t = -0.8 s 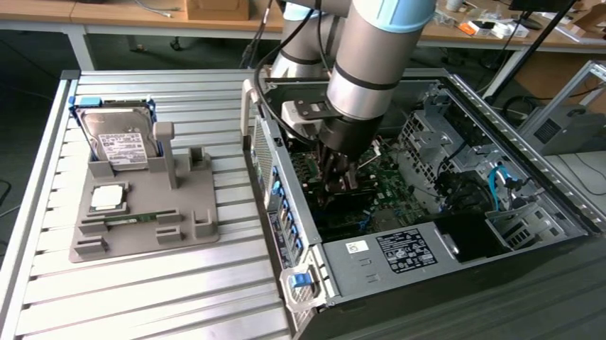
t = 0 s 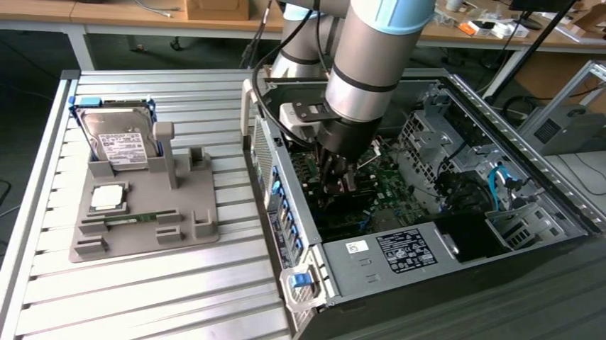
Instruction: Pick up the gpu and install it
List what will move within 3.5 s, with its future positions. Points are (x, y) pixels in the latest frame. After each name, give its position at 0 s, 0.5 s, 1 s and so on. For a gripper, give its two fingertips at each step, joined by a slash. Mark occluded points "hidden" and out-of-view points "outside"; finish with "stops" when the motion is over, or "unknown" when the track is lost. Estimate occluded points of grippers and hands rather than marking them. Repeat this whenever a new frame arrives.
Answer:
gripper: (320, 197)/(320, 197) (324, 196)/(324, 196) (326, 192)/(326, 193) (332, 188)/(332, 189) (344, 187)/(344, 187) (356, 185)/(356, 185) (367, 184)/(367, 184) (378, 182)/(378, 183)

